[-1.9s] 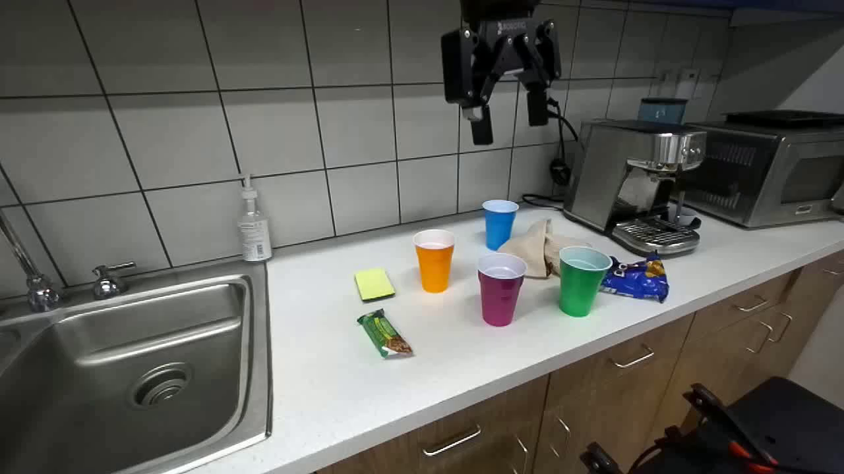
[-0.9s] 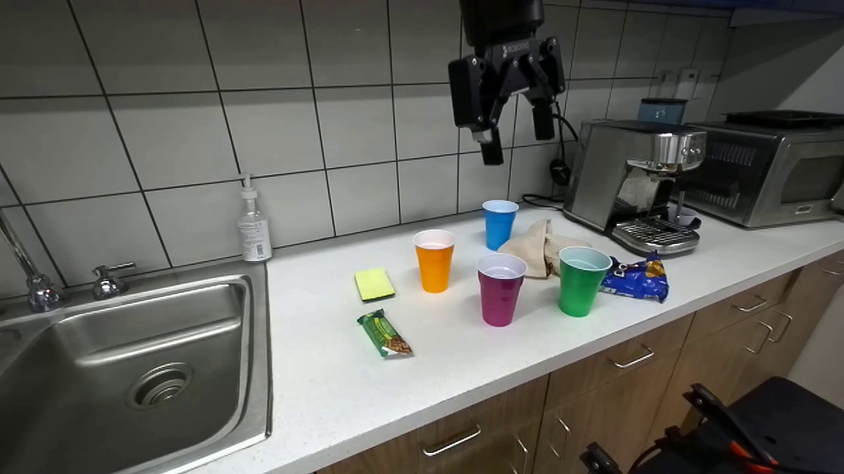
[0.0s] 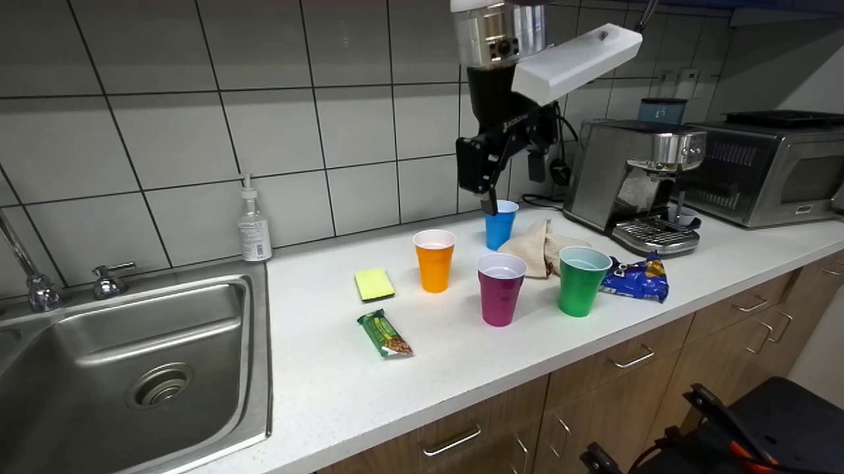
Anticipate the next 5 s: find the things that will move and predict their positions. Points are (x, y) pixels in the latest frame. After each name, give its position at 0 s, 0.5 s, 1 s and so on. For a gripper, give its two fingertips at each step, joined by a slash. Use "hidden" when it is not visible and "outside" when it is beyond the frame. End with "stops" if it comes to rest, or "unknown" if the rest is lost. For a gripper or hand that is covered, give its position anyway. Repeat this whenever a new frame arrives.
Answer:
gripper: (533, 180)/(493, 211) (539, 185)/(501, 212) (539, 195)/(502, 220) (538, 200)/(503, 223) (531, 205)/(498, 225) (523, 207)/(493, 224) (513, 202)/(483, 216) (507, 203)/(478, 215) (503, 207)/(474, 217) (496, 217)/(476, 223) (488, 220)/(486, 220)

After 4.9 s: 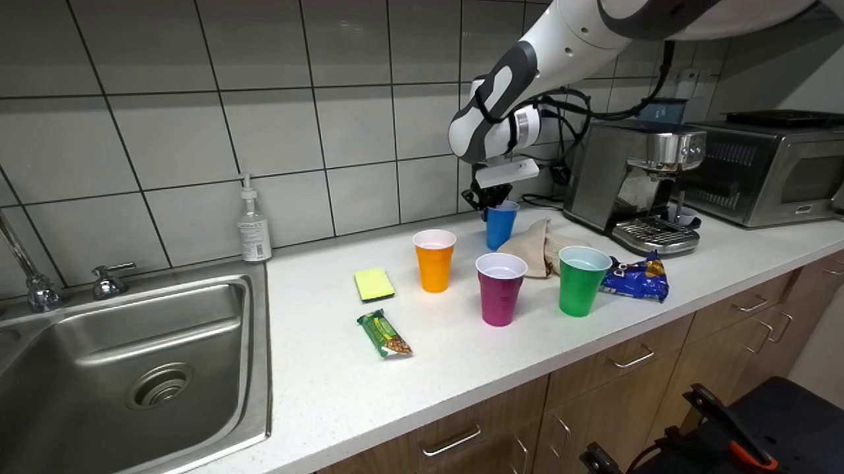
blue plastic cup: (500, 224) (494, 224) (487, 222) (483, 222) (492, 228) (501, 226) (510, 224) (522, 218) (537, 209) (557, 213) (578, 219)
gripper: (489, 220)/(485, 221) (482, 219)/(481, 220) (470, 214)/(469, 214) (470, 217)/(469, 218) (478, 222)/(477, 222) (487, 221)/(486, 221) (495, 216)/(495, 216) (505, 210)/(505, 210) (520, 202)/(519, 203) (536, 201)/(535, 201) (559, 213)/(559, 213)

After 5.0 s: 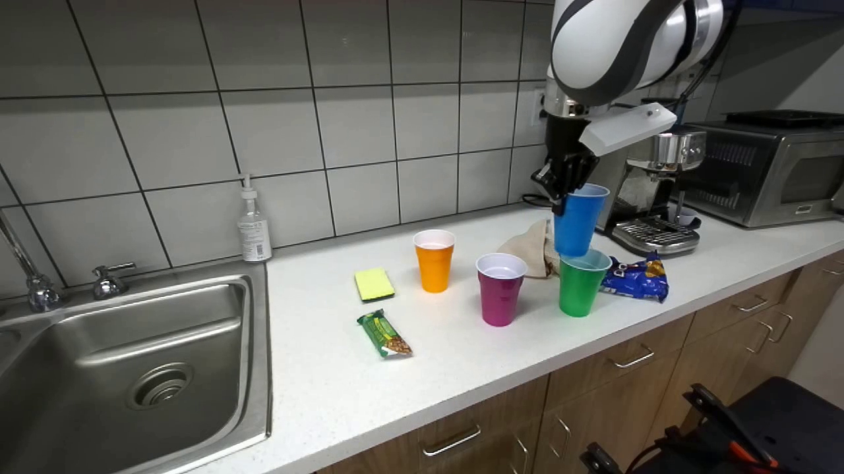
blue plastic cup: (578, 219) (591, 227) (596, 232) (597, 239) (597, 246) (589, 245) (582, 247) (579, 249) (581, 250) (584, 251) (589, 265)
gripper: (559, 213)/(559, 213) (572, 220)/(571, 220) (578, 224)/(577, 224) (579, 236)/(578, 236) (579, 242)/(578, 242) (572, 240)/(572, 241) (563, 242)/(562, 243) (561, 244)/(560, 244) (562, 244)/(561, 245) (565, 248)/(564, 249) (569, 248)/(565, 250)

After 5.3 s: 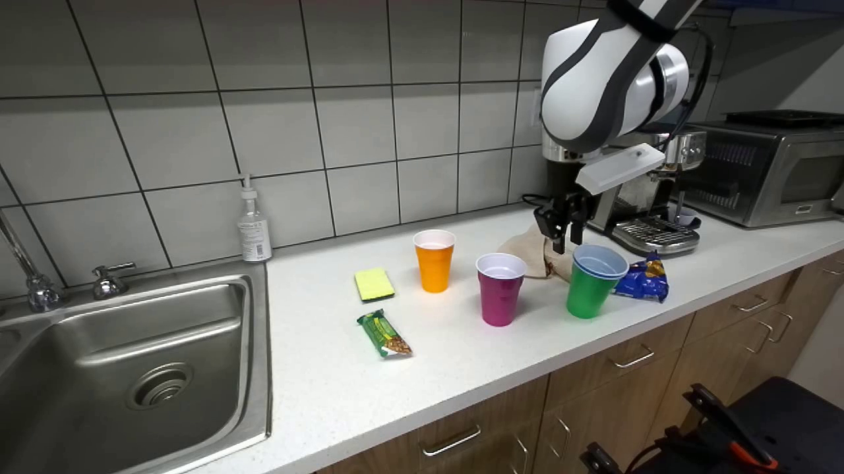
purple plastic cup: (500, 288) (500, 288) (500, 288) (500, 288) (500, 288) (499, 288) (497, 287) (494, 284) (494, 257) (496, 231) (522, 218)
gripper: (575, 243)/(561, 252) (582, 234)/(550, 252) (562, 238)/(528, 253) (546, 239)/(512, 253) (539, 250)/(505, 264) (535, 262)/(503, 276) (521, 272)/(508, 278) (510, 272)/(509, 273) (506, 251)/(504, 252) (513, 220)/(512, 220) (539, 204)/(537, 205)

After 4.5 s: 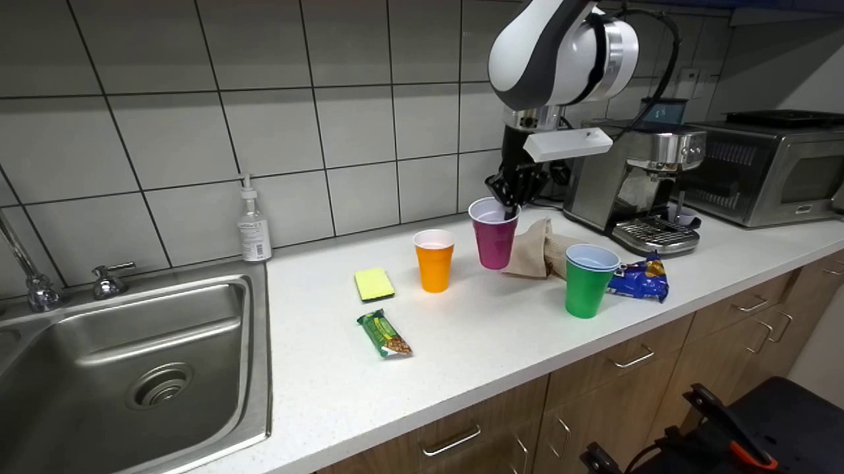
purple plastic cup: (494, 232) (521, 219) (548, 208) (578, 212) (589, 218) (591, 228) (590, 241) (589, 255) (588, 266) (589, 270) (589, 273)
gripper: (512, 222)/(511, 222) (537, 205)/(535, 205) (569, 200)/(568, 200) (601, 205)/(599, 205) (612, 209)/(610, 209) (614, 219)/(612, 219) (616, 224)/(614, 224) (617, 228)/(615, 228) (622, 234)/(606, 234) (624, 223)/(584, 224) (580, 211)/(539, 212)

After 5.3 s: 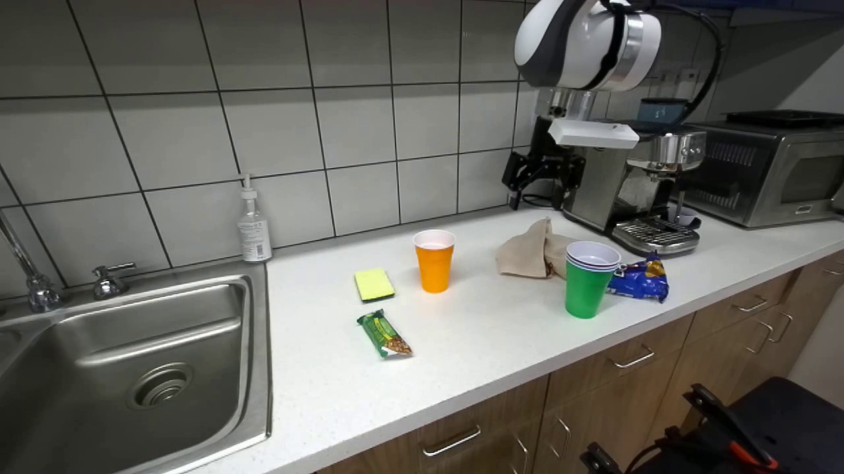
orange plastic cup: (434, 259) (434, 259) (434, 259) (434, 259) (434, 259) (434, 259) (434, 259) (438, 261) (450, 255) (463, 249) (472, 245)
gripper: (553, 208)/(515, 210) (516, 208)/(482, 211) (487, 217)/(455, 221) (472, 227)/(441, 232) (467, 229)/(438, 237) (463, 236)/(433, 245) (461, 246)/(439, 253) (455, 253)/(452, 254) (459, 247)/(458, 247) (478, 244)/(477, 244) (496, 232)/(495, 232)

